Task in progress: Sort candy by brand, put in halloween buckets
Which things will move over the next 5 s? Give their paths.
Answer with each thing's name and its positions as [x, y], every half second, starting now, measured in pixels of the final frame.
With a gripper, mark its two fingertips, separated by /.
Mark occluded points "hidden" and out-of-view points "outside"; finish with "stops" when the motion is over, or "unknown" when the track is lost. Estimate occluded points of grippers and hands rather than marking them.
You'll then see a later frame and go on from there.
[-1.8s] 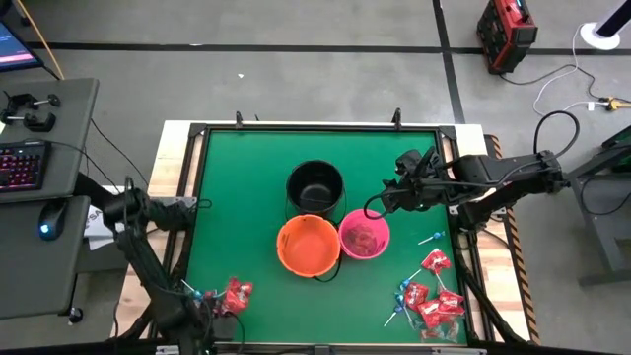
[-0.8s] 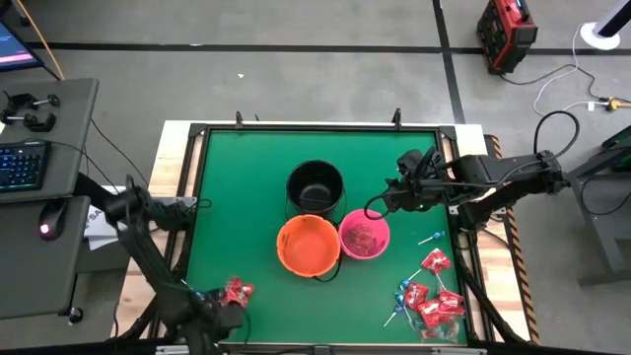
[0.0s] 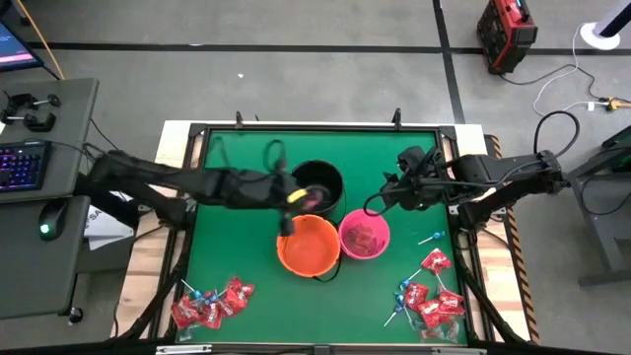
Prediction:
clear-wrapped red candy: [312, 203] [367, 236] [364, 243] [363, 242] [363, 242] [363, 242] [363, 242] [363, 242] [363, 242] hidden hidden
robot's left gripper: [317, 198]/[317, 198] [370, 227]/[370, 227] [368, 222]/[369, 233] [309, 198]/[312, 212] [274, 189]/[279, 198] [274, 187]/[280, 197] stops
robot's right gripper: [385, 173]/[397, 164] [375, 167]/[387, 159] [375, 166]/[387, 159] [400, 200]/[412, 192] [403, 313]/[410, 305] [416, 331]/[425, 320] [414, 331]/[421, 317] [421, 323]/[423, 320] [396, 288]/[396, 288] [370, 226]/[370, 226] [372, 227]/[372, 227]

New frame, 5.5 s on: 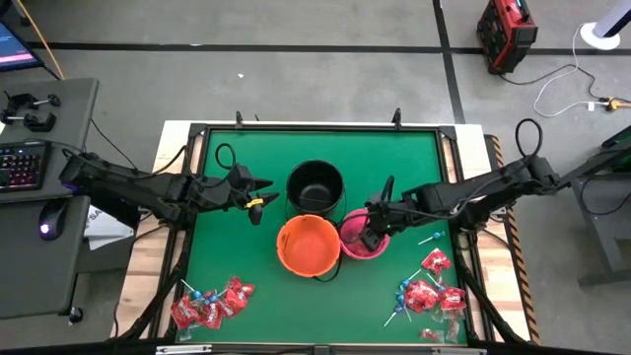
clear-wrapped red candy: [234, 283] [234, 283] hidden [234, 283] [234, 283] [239, 271] [273, 242] [324, 229] [351, 230] [354, 234] [357, 238]
robot's left gripper: [273, 184]/[279, 193] [265, 253]/[265, 263] [235, 285]/[235, 296] [229, 274]/[229, 285] [234, 278]/[234, 282] [229, 265]/[229, 265] [271, 231]/[271, 231] [331, 230]/[331, 230] [349, 224]/[349, 225] [339, 211]/[340, 223] [281, 180]/[284, 191]
robot's right gripper: [364, 236]/[371, 229] [357, 222]/[366, 214] [356, 217]/[365, 209] [356, 217]/[365, 209] [356, 217]/[365, 209] [356, 217]/[365, 209] [346, 213]/[354, 206] [334, 181]/[338, 172] [336, 175]/[341, 167] [348, 178]/[352, 169] [395, 273]/[402, 265]

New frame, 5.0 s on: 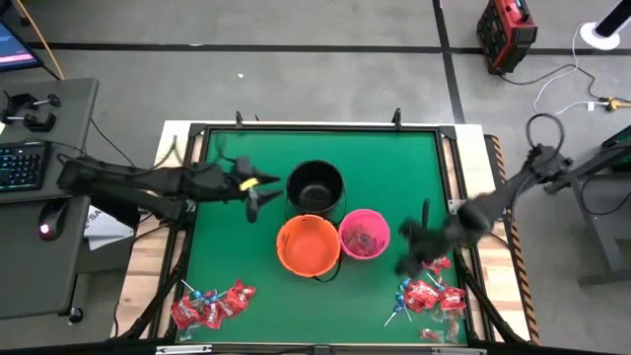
clear-wrapped red candy: [432, 334] hidden hidden hidden hidden [360, 247] hidden [361, 241] stops
robot's left gripper: [281, 180]/[284, 191] [265, 170]/[268, 180] [265, 170]/[269, 181] [265, 170]/[269, 181] [236, 139]/[240, 150] [254, 166]/[255, 176] [259, 199]/[259, 209] [204, 301]/[204, 310] [193, 300]/[197, 309] [194, 300]/[198, 308] [201, 305]/[201, 305]
robot's right gripper: [395, 273]/[402, 265] [426, 344]/[440, 336] [426, 335]/[437, 329] [429, 335]/[433, 331] [403, 279]/[403, 279] [366, 231]/[368, 229] [377, 241]/[387, 228] [399, 232]/[411, 220] [397, 229]/[409, 217] stops

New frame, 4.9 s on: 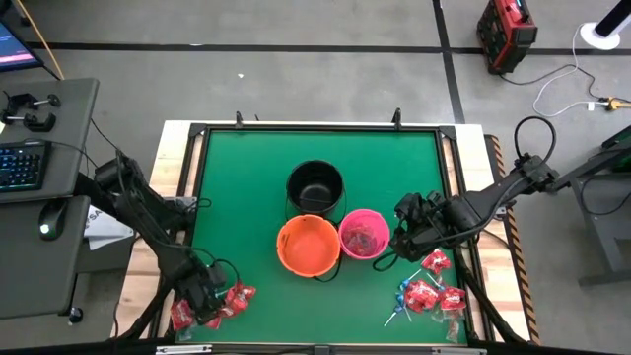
clear-wrapped candy: hidden [237, 274] [312, 242] [351, 222] [354, 228] [356, 235] [358, 239] [358, 239] [358, 239] [358, 239] hidden
robot's left gripper: [199, 304]/[199, 304] [240, 268]/[240, 268] [314, 233]/[314, 233] [352, 214]/[352, 214] [361, 218]/[361, 226] [321, 203]/[321, 215] [282, 157]/[286, 171] [290, 167]/[294, 180] [291, 169]/[294, 182] [246, 127]/[251, 140] [262, 164]/[263, 175]
robot's right gripper: [397, 228]/[408, 215] [397, 228]/[408, 215] [393, 220]/[405, 208] [383, 210]/[397, 201] [383, 207]/[397, 198] [410, 261]/[422, 251] [434, 341]/[450, 334] [443, 332]/[459, 326] [451, 331]/[457, 327] [432, 310]/[432, 309] [361, 230]/[362, 229]

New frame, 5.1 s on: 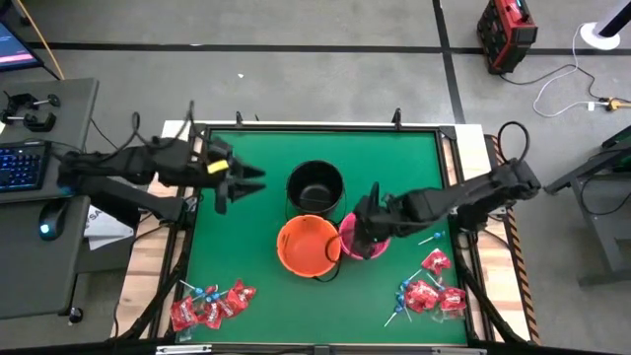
clear-wrapped red candy: [224, 308] [224, 308] [224, 308] [224, 308] hidden hidden [231, 293] hidden [253, 259] [256, 257] [260, 254]
red candy packet: [210, 315] [210, 315] [210, 315] [210, 315] hidden hidden [223, 301] [240, 279] [246, 263] stops
red candy packet: [235, 300] [235, 300] [235, 300] [236, 300] [237, 302] [239, 306] [246, 315] [248, 319] stops
robot's left gripper: [266, 174]/[266, 185] [259, 204]/[261, 215] [212, 275]/[219, 286] [196, 300]/[203, 311] [198, 299]/[203, 308] [201, 305]/[202, 308] [214, 289]/[214, 289] [233, 263]/[233, 263] [240, 252]/[241, 254] [233, 242]/[235, 252] [230, 242]/[230, 252]
robot's right gripper: [362, 229]/[364, 226] [382, 234]/[390, 219] [394, 250]/[403, 242] [380, 253]/[388, 246] [379, 254]/[388, 247] [379, 253]/[387, 246] [379, 253]/[387, 246] [370, 251]/[377, 245] [369, 250]/[376, 244] stops

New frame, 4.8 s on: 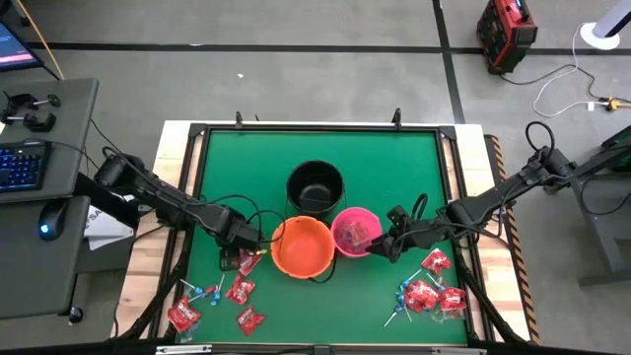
clear-wrapped red candy: [258, 255] [262, 252] [278, 221] [342, 229] [358, 234] stops
robot's left gripper: [231, 241]/[232, 252] [232, 246]/[232, 248] [260, 215]/[260, 215] [338, 235]/[338, 235] [355, 227]/[355, 233] [299, 193]/[302, 207] [259, 169]/[264, 179] stops
robot's right gripper: [366, 249]/[372, 243] [366, 249]/[372, 243] [373, 223]/[376, 215] [377, 198]/[383, 189] [377, 196]/[384, 188] [380, 241]/[384, 234] [435, 327]/[451, 320] [435, 318]/[449, 313] [447, 315]/[448, 314] [436, 287]/[436, 287] [413, 262]/[413, 262]

